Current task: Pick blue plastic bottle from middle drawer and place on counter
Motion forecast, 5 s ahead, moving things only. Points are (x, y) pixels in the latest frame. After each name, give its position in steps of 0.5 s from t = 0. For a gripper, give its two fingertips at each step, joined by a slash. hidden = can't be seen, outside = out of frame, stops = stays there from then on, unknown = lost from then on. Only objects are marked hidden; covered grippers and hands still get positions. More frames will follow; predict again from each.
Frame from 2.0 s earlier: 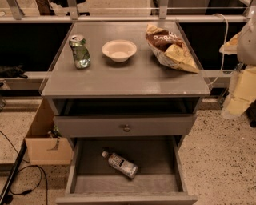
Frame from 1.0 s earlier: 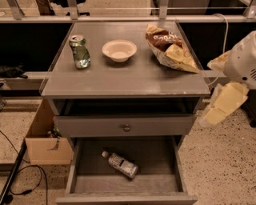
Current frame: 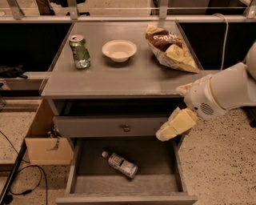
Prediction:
robot gripper with yellow fingers: (158, 137)/(176, 89) (144, 154)/(163, 110) (130, 171)/(150, 131) (128, 169)/(150, 130) (124, 164)/(149, 129) (121, 163)/(149, 130) (119, 169)/(146, 136) (120, 176)/(147, 145) (121, 176)/(147, 147) (121, 173)/(147, 145) (124, 169)/(146, 145)

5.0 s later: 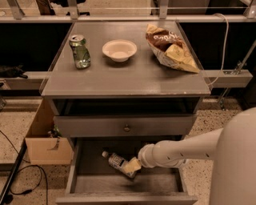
clear plastic bottle with blue label: (121, 165) (121, 165) (121, 165) (121, 165) (121, 165) (121, 164) (121, 164) (121, 164) (121, 164) (124, 163) (128, 163)
robot gripper with yellow fingers: (124, 169)/(146, 145) (122, 172)/(144, 147) (122, 176)/(143, 150) (121, 180)/(142, 154) (118, 184)/(140, 158) (121, 177)/(134, 163) (123, 175)/(132, 165) (123, 175)/(132, 165) (123, 175)/(133, 164) (126, 175)/(136, 163) (132, 175)/(142, 163)

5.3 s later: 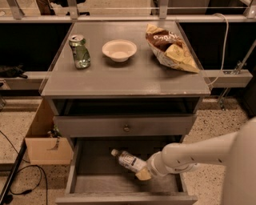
clear plastic bottle with blue label: (132, 162) (134, 162) (137, 162) (141, 163) (148, 165) (154, 166) (155, 160) (157, 141) (158, 122) (158, 107) (159, 76)
robot gripper with yellow fingers: (136, 175)/(146, 162) (139, 175)/(149, 161) (142, 176)/(152, 160) (147, 178)/(156, 159) (156, 183)/(162, 159) (163, 187)/(167, 159) (164, 181)/(169, 155) (166, 161)/(172, 136) (167, 142)/(174, 117) (166, 127)/(174, 103) (166, 97)/(178, 76)

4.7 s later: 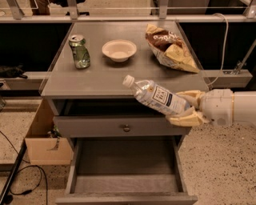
clear plastic bottle with blue label: (158, 97) (159, 73) (159, 63) (138, 52) (127, 48) (130, 53) (120, 59) (116, 62) (114, 62) (110, 86) (97, 157)
robot gripper with yellow fingers: (166, 117)/(175, 94) (166, 95)/(178, 73) (165, 86)/(178, 66) (147, 73)/(158, 54) (136, 67)/(147, 48) (137, 72)/(148, 54) (128, 76)/(139, 59) (124, 79)/(135, 61) (123, 79)/(134, 62) (123, 82)/(135, 60) (125, 91)/(138, 56)

